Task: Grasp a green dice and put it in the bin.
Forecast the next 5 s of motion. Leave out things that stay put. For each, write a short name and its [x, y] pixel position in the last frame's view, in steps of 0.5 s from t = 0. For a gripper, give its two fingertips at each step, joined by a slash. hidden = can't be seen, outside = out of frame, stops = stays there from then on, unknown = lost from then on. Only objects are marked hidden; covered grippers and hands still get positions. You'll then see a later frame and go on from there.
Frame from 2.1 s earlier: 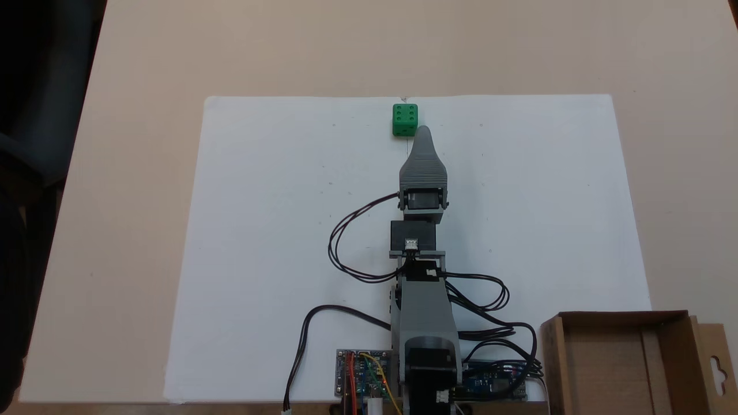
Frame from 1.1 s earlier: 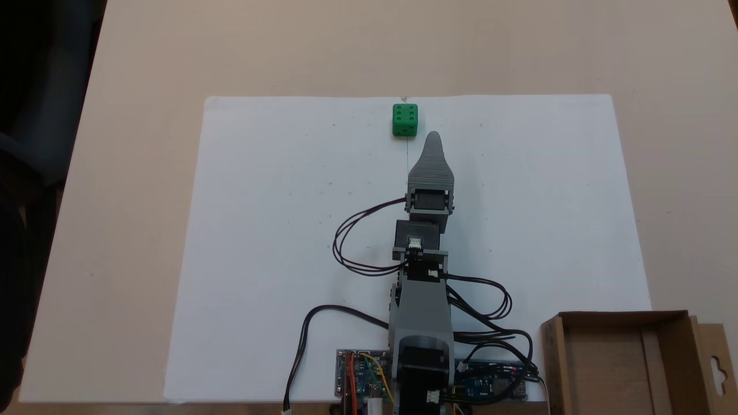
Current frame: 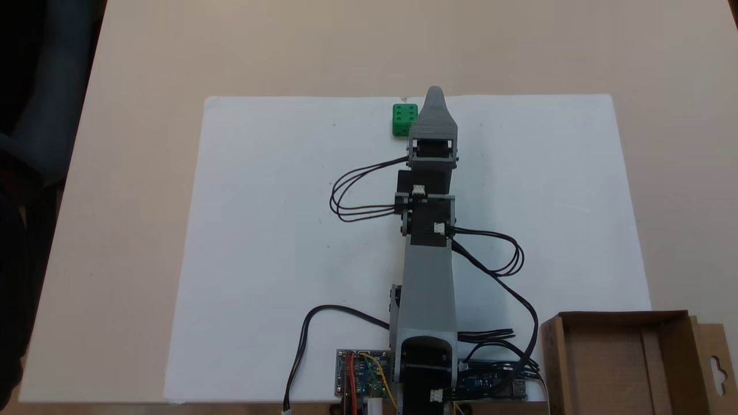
gripper: [442, 60]/[435, 83] [426, 1]/[421, 46] [418, 6]/[416, 52] [413, 16]/[415, 59] [401, 32]/[406, 72] [400, 45]/[405, 82] [399, 40]/[404, 78] [399, 43]/[404, 79] [399, 54]/[404, 84] [401, 57]/[405, 84] [406, 67]/[408, 86]

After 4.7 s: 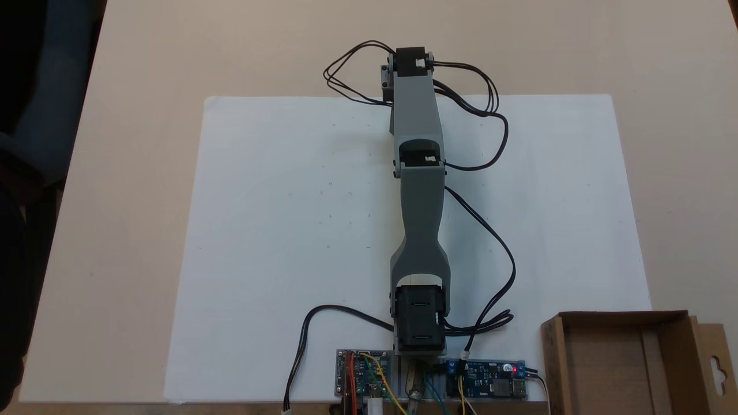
gripper: [402, 61]/[405, 84] [443, 55]/[443, 75] [667, 78]/[649, 101] outside outside/[732, 378] outside/[737, 377] outside outside/[572, 1] [430, 49]/[429, 88] [426, 129]/[423, 159] [420, 134]/[417, 154]

